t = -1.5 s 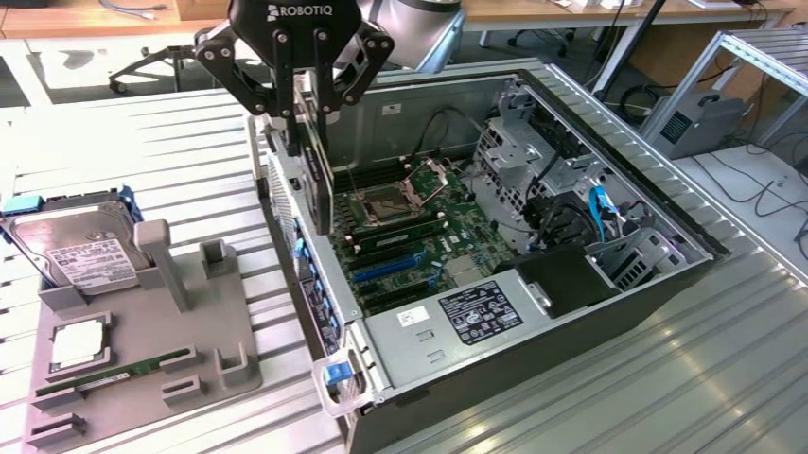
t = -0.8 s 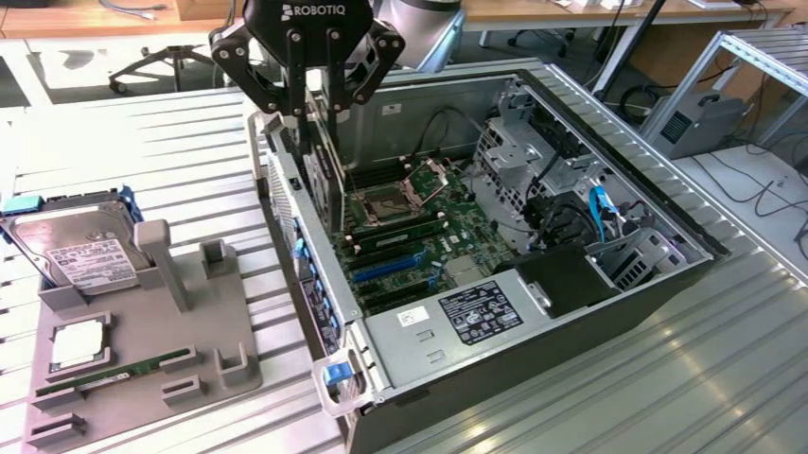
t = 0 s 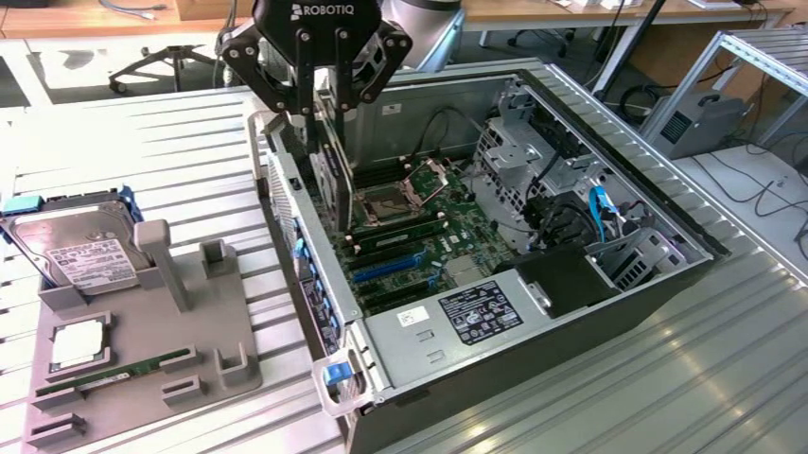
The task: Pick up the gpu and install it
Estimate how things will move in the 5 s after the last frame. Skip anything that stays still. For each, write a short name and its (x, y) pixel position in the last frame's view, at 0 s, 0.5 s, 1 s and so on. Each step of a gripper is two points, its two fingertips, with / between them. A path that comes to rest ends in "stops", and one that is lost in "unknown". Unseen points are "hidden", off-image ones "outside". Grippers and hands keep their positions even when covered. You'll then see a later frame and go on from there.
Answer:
graphics card: (332, 159) (335, 158) (338, 158) (342, 158) (345, 157) (348, 156) (353, 155) (364, 154) (375, 153) (387, 157) (395, 160)
gripper: (334, 143)/(315, 146) (338, 143)/(318, 146) (341, 142)/(321, 145) (344, 142)/(324, 145) (347, 141)/(328, 144) (350, 141)/(331, 144) (353, 141)/(334, 143) (356, 141)/(337, 143) (371, 139)/(352, 141) (386, 143)/(368, 145) (396, 145)/(379, 148)

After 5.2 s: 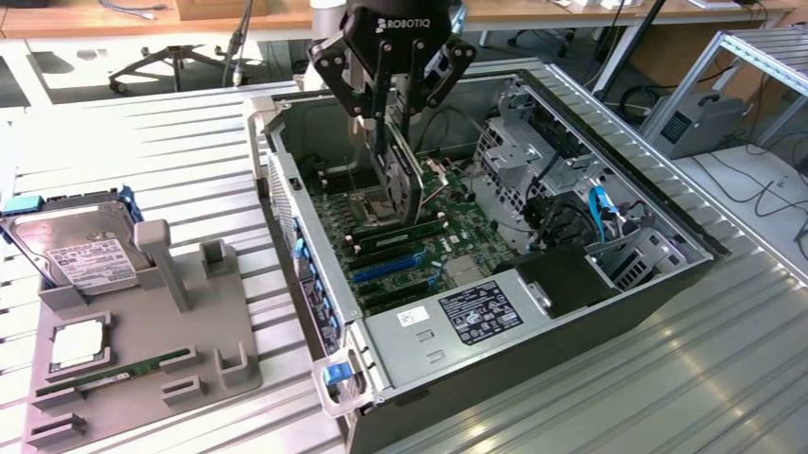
graphics card: (395, 160) (397, 161) (398, 161) (400, 161) (403, 162) (405, 162) (407, 163) (410, 164) (413, 165) stops
gripper: (396, 145)/(379, 148) (398, 146)/(381, 148) (399, 146)/(382, 148) (401, 146)/(384, 149) (403, 146)/(386, 149) (405, 147)/(388, 149) (407, 147)/(390, 150) (410, 148)/(393, 151) (413, 148)/(396, 151) stops

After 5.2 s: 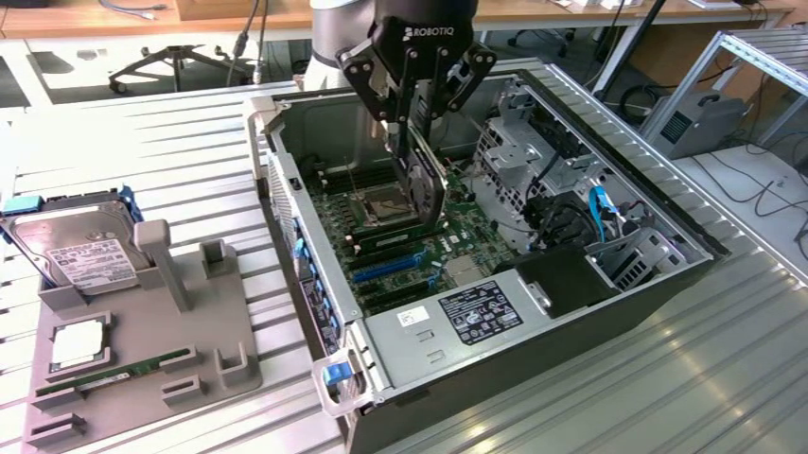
gripper: (417, 148)/(401, 151) (413, 143)/(397, 146) (411, 140)/(395, 143) (411, 140)/(395, 143) (414, 141)/(398, 143) (418, 142)/(402, 144) (421, 142)/(405, 144) (423, 142)/(408, 144) (426, 142)/(410, 145) stops

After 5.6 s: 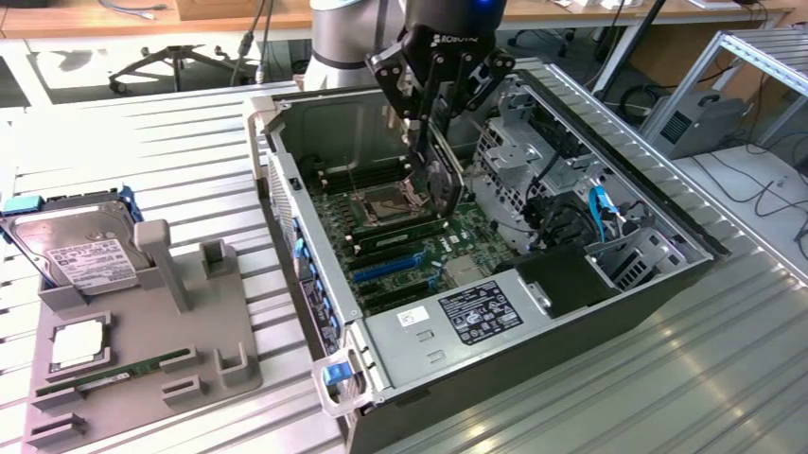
graphics card: (434, 158) (437, 158) (440, 158) (442, 157) (445, 156) (447, 156) (449, 156) (451, 155) stops
gripper: (434, 142)/(419, 144) (436, 142)/(421, 144) (439, 142)/(424, 144) (441, 142)/(426, 144) (444, 142)/(429, 144) (446, 142)/(431, 144) (448, 142)/(434, 144) (451, 142)/(437, 144) stops

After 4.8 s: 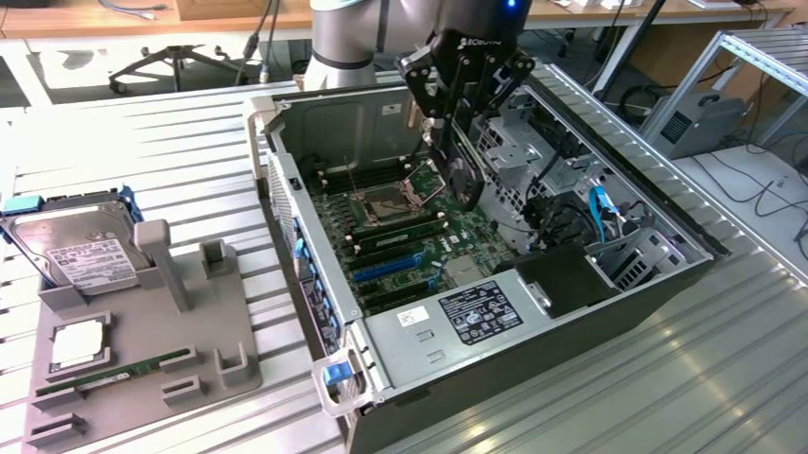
graphics card: (454, 153) (456, 151) (459, 150) (464, 149) (470, 149) stops
gripper: (456, 141)/(442, 143) (457, 138)/(442, 140) (460, 137)/(447, 139) (466, 135)/(453, 138) (472, 135)/(459, 137) stops

